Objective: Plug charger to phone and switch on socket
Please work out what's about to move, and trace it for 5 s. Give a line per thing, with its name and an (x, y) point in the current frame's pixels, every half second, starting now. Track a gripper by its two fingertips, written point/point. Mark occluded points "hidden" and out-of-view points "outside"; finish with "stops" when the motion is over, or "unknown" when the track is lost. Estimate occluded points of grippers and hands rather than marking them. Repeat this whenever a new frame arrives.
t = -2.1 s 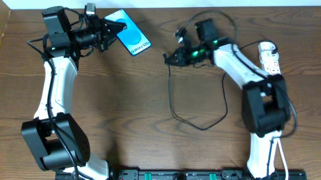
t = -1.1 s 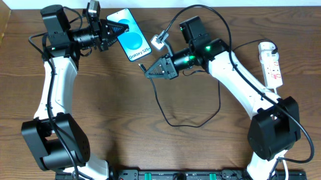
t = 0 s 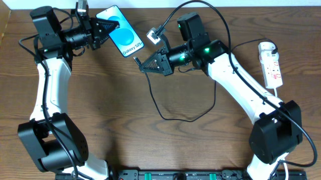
blue-screen smartphone: (120, 31) (120, 31) (120, 32) (120, 32) (120, 32) (120, 32) (120, 31) (120, 31) (119, 30) (126, 32) (130, 34)
robot's left gripper: (118, 25)/(118, 24) (118, 25)/(118, 24) (119, 26)/(119, 25) (119, 26)/(119, 25) (119, 26)/(119, 25) (119, 25)/(119, 25) (118, 25)/(118, 25) (117, 25)/(117, 24) (119, 25)/(119, 24) (123, 25)/(123, 24) (129, 27)/(129, 26)
robot's right gripper: (141, 68)/(141, 68) (141, 67)/(141, 67) (141, 66)/(141, 66) (142, 66)/(142, 66) (142, 67)/(142, 67) (141, 67)/(141, 67) (142, 65)/(142, 65) (141, 63)/(141, 63) (140, 62)/(140, 62) (141, 64)/(142, 63) (165, 57)/(168, 56)

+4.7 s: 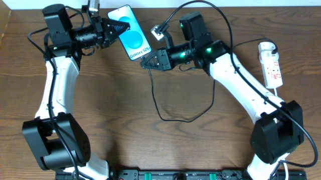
blue-screen smartphone: (129, 33) (134, 37) (151, 48) (159, 64) (167, 80) (170, 87) (168, 87) stops
black charging cable: (199, 84) (202, 86) (209, 92) (213, 99) (217, 105) stops
robot's left gripper: (128, 26)/(128, 26) (129, 29)/(129, 28) (151, 43)/(151, 43) (167, 74)/(167, 73) (170, 78)/(170, 78) (170, 82)/(171, 82) (166, 84)/(171, 82) (158, 84)/(165, 82) (149, 81)/(157, 80) (128, 53)/(140, 52) (116, 52)/(142, 49)
robot's right gripper: (143, 64)/(146, 63) (186, 51)/(190, 51) (205, 52)/(212, 52) (208, 54)/(214, 54) (208, 57)/(215, 56) (208, 62)/(215, 62) stops

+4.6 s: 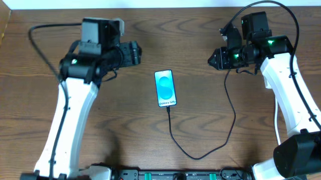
robot's right gripper: (209, 62)/(217, 61) (210, 62)/(217, 61) (210, 62)/(217, 61) (209, 62)/(217, 61) (210, 62)/(217, 61) (242, 43)/(244, 43) (299, 39)/(299, 39) (296, 48)/(296, 48) (292, 54)/(292, 54) (288, 57)/(288, 57) (281, 62)/(281, 62)

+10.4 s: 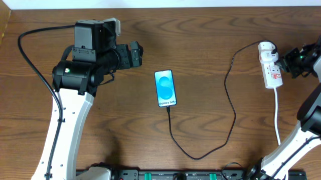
robot's left gripper: (116, 52)/(142, 49) (116, 52)/(142, 49) (116, 52)/(142, 49) (116, 52)/(142, 49) (116, 52)/(142, 49) (116, 52)/(142, 49) (116, 52)/(142, 49) (116, 52)/(142, 49) (116, 52)/(142, 49) (116, 54)/(142, 52) (109, 58)/(136, 55)
robot's right gripper: (278, 60)/(278, 60) (311, 40)/(311, 40) (248, 57)/(255, 56) (236, 77)/(263, 75) (247, 62)/(279, 59) (247, 78)/(280, 74) (240, 98)/(270, 95) (238, 101)/(267, 98) stops

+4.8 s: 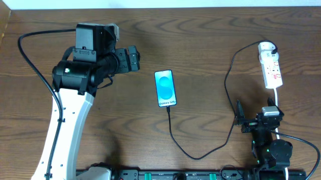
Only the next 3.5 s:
robot's left gripper: (112, 58)/(139, 55) (104, 64)/(131, 63) (92, 83)/(121, 85) (97, 95)/(124, 99) (95, 101)/(122, 103) stops

